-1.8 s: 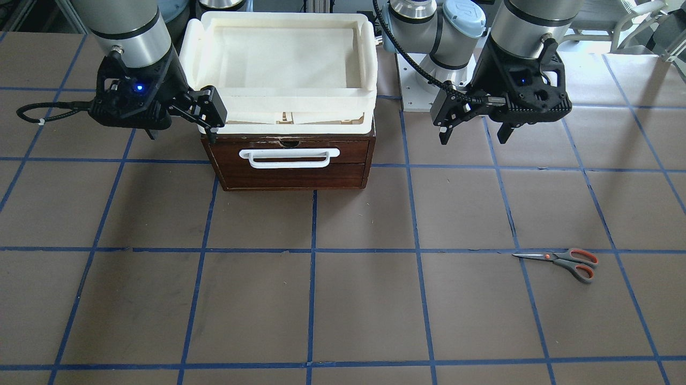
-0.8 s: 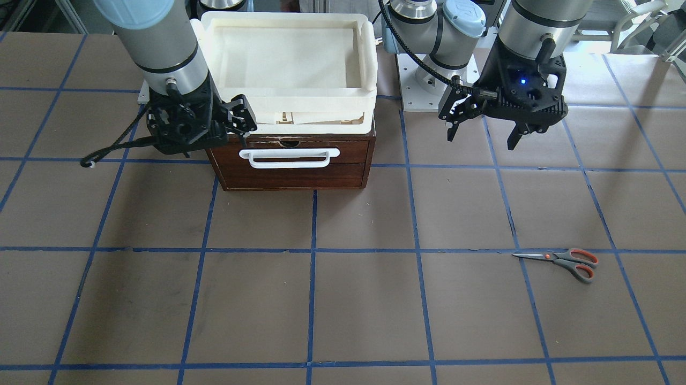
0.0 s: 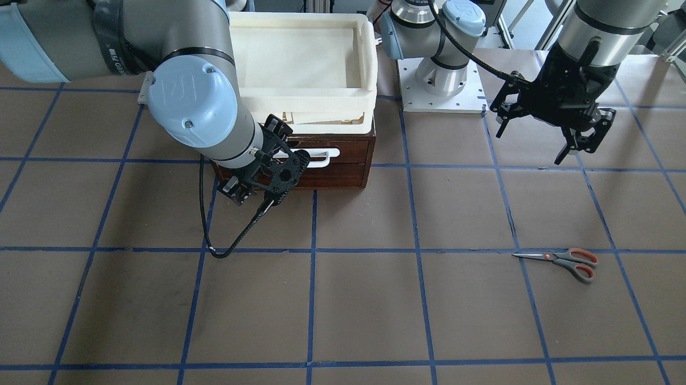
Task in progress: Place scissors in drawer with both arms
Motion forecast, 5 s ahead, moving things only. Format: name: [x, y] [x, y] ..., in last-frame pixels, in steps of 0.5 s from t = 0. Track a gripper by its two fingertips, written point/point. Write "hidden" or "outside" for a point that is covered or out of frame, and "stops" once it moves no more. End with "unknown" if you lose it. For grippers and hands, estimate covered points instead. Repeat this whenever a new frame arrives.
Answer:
wooden drawer with white handle: [290, 133] [290, 133] [290, 133] [290, 133] [290, 133] [290, 133] [290, 133] [290, 133] [290, 133] [290, 143] [291, 153]
robot's left gripper: [553, 161]/[500, 137] [583, 164]/[542, 130] [614, 185]/[588, 145] [604, 233]/[595, 193] [583, 252]/[583, 215] [588, 267]/[586, 230] [578, 269]/[577, 232] [564, 265]/[563, 230] [564, 271]/[562, 236] [558, 269]/[557, 244] [555, 266]/[555, 249]
robot's right gripper: [281, 150]/[253, 188] [281, 138]/[256, 178] [285, 153]/[267, 194] [290, 160]/[289, 203] [291, 161]/[292, 204] [290, 157]/[290, 198] [286, 154]/[287, 195] [285, 156]/[286, 193] [286, 163]/[287, 193] [287, 174]/[288, 199] [289, 197]/[290, 221]

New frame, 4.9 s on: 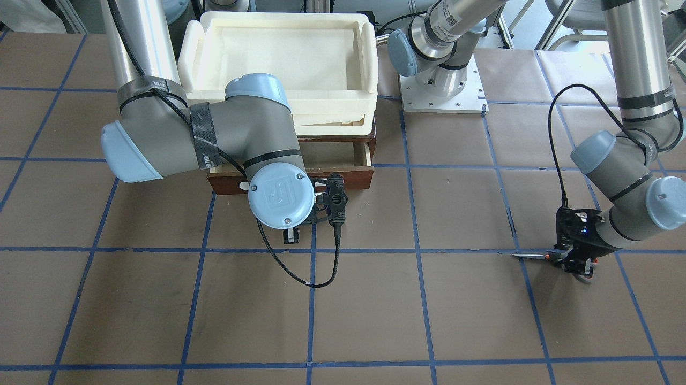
scissors with orange-grey handles: [564, 262] [564, 261] [564, 260] [565, 251] [567, 240] [548, 219] [526, 197] [502, 179] [466, 185] [402, 200] [355, 197]
wooden drawer with white handle: [290, 151] [291, 164] [291, 178] [292, 185] [292, 191] stops
robot's left gripper: [556, 266]/[555, 249] [555, 265]/[554, 249] [557, 263]/[556, 252] [564, 263]/[563, 251] [561, 248]/[559, 236] [546, 217]/[544, 204] [515, 188]/[511, 173] [498, 182]/[494, 168] [457, 190]/[454, 176] [396, 206]/[395, 192] [331, 206]/[332, 193]
robot's right gripper: [290, 194]/[291, 218] [290, 216]/[291, 241] [291, 232]/[292, 258] [290, 243]/[291, 270] [290, 248]/[291, 276] [289, 251]/[291, 280] [267, 232]/[260, 281] [219, 187]/[184, 230] [190, 135]/[135, 156] [181, 117]/[124, 116] [200, 118]/[146, 114]

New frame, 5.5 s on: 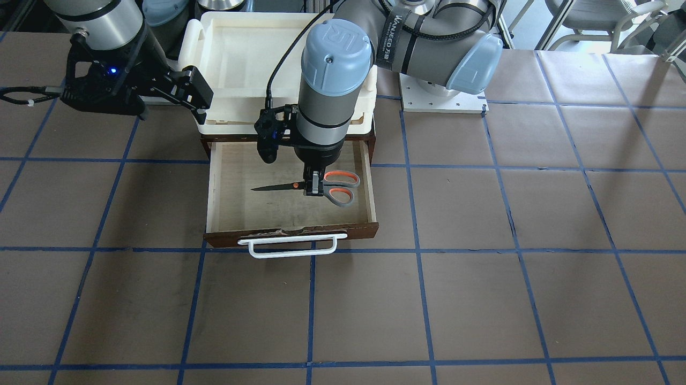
robot's left gripper: [308, 193]/[308, 180] [311, 188]/[311, 175] [311, 188]/[311, 176] [307, 188]/[306, 172] [308, 192]/[306, 160] [361, 194]/[348, 154] [455, 169]/[427, 130] [493, 161]/[455, 124] [502, 156]/[455, 128] [519, 152]/[466, 139] [489, 144]/[438, 140]

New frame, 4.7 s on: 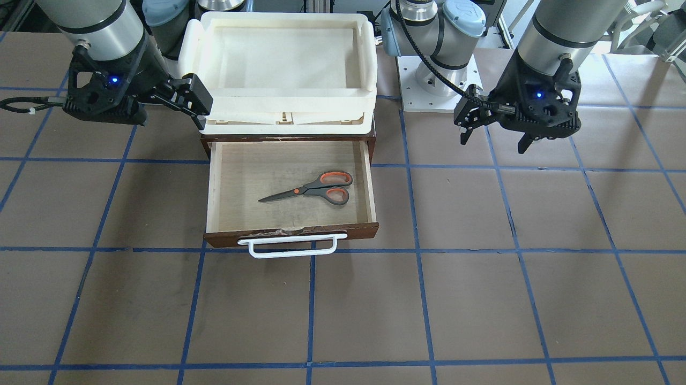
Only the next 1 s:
robot's left gripper: [514, 150]/[462, 142] [484, 140]/[433, 136] [484, 135]/[434, 132]

